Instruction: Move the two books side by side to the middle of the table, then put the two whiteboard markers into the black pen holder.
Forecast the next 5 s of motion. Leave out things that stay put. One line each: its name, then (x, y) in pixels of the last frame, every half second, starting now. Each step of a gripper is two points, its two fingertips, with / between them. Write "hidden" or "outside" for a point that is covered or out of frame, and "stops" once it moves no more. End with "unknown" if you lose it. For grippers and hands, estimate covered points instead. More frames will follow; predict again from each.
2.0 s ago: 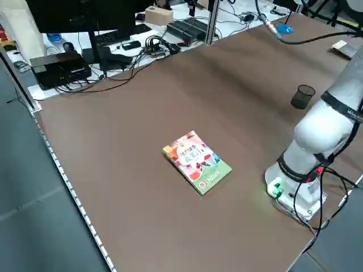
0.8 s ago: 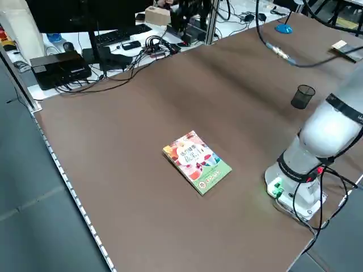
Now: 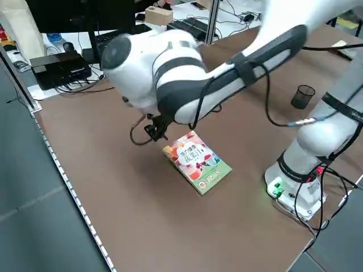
colorful book with green cover: (197, 162) (197, 162) (197, 162) (198, 162) (199, 161) (199, 160) (201, 130) (203, 95) (214, 75) (224, 58) (233, 59)
left gripper: (170, 127)/(175, 142) (172, 135)/(174, 150) (175, 143)/(174, 158) (176, 146)/(175, 157) (177, 147)/(176, 155) (178, 148)/(177, 153) (180, 116)/(178, 120) (183, 80)/(182, 84) (196, 59)/(195, 63) (208, 44)/(207, 47) (218, 46)/(217, 49)

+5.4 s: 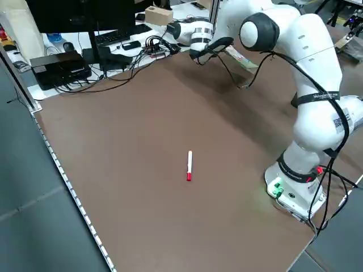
colorful book with green cover: (240, 59) (242, 63) (243, 68) (244, 72) stops
black and cream book: (351, 48) hidden hidden hidden hidden (273, 55) (272, 57) (270, 59) (268, 62) (266, 64) (265, 65)
left gripper: (226, 48)/(225, 51) (228, 51)/(227, 55) (230, 55)/(228, 59) (232, 58)/(229, 62) (233, 55)/(228, 65) (230, 53)/(226, 65) (214, 57)/(226, 53) (199, 53)/(221, 41) (187, 39)/(209, 29) (176, 25)/(197, 18) (170, 19)/(191, 15)
right gripper: (347, 37)/(348, 40) (329, 34)/(330, 37) (311, 30)/(312, 34) (294, 29)/(295, 33) (282, 37)/(283, 40) (272, 43)/(273, 47) (271, 43)/(272, 47) (270, 42)/(271, 47) (271, 37)/(270, 47) (272, 32)/(269, 46) (279, 29)/(279, 38)

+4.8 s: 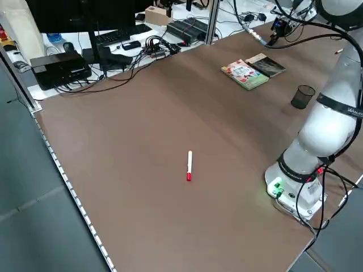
white marker with red cap: (189, 165) (189, 165) (189, 165) (189, 165) (189, 165) (188, 165) (186, 165) (184, 165) (182, 147) (185, 115) (206, 82)
left gripper: (169, 16)/(189, 11) (172, 23)/(194, 19) (171, 56)/(194, 54) (166, 107)/(192, 106) (164, 141)/(189, 144) (166, 156)/(187, 160) (172, 160)/(186, 163) (178, 164)/(186, 166) (180, 147)/(185, 148) (183, 116)/(188, 117) (204, 82)/(208, 84)
right gripper: (272, 29)/(268, 46) (288, 28)/(296, 27) (301, 31)/(315, 22) (312, 37)/(329, 26) (318, 33)/(329, 31) outside outside outside outside (339, 48)/(352, 50) (341, 51)/(349, 52)

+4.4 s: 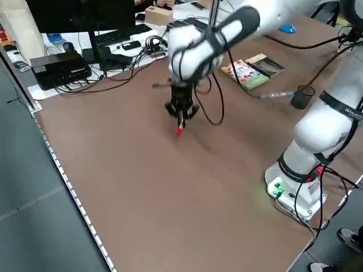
white marker with red cap: (181, 122) (202, 88) (224, 61) (255, 60) (275, 62) (290, 67) (305, 72) (308, 77) (308, 82) (307, 89) (302, 96)
white marker with red cap: (340, 51) (343, 51) (344, 52) hidden hidden hidden hidden hidden hidden (303, 30) (302, 28)
left gripper: (179, 122)/(184, 124) (199, 89)/(204, 90) (222, 62)/(227, 63) (253, 59)/(257, 61) (275, 60)/(279, 62) (290, 64)/(294, 67) (306, 68)/(309, 72) (310, 72)/(313, 76) (310, 77)/(313, 80) (309, 76)/(314, 82) (306, 68)/(315, 79)
right gripper: (338, 48)/(353, 50) (340, 50)/(349, 52) (342, 52)/(347, 53) outside outside outside (327, 23)/(330, 25) (317, 24)/(320, 26) (305, 26)/(308, 28) (297, 26)/(299, 28) (295, 24)/(298, 26)

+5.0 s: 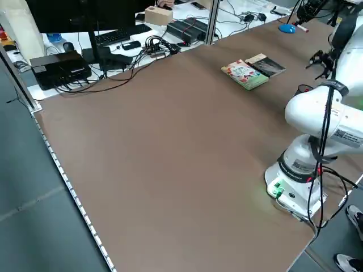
white marker with red cap: (302, 28) (301, 24) (300, 21) (300, 25) (300, 33) (301, 42) (303, 53) (306, 64) (304, 77) (301, 89) (300, 91)
left gripper: (306, 68)/(315, 79) (285, 48)/(298, 59) (265, 27)/(281, 39) outside outside outside outside (189, 9)/(208, 4) stops
right gripper: (295, 24)/(298, 26) (294, 20)/(297, 23) (294, 17)/(296, 19) (294, 20)/(297, 22) (295, 27)/(298, 28) (296, 34)/(300, 35) (299, 45)/(304, 46) (304, 59)/(309, 60) (304, 66)/(313, 68) (303, 71)/(315, 74) (299, 59)/(313, 62)

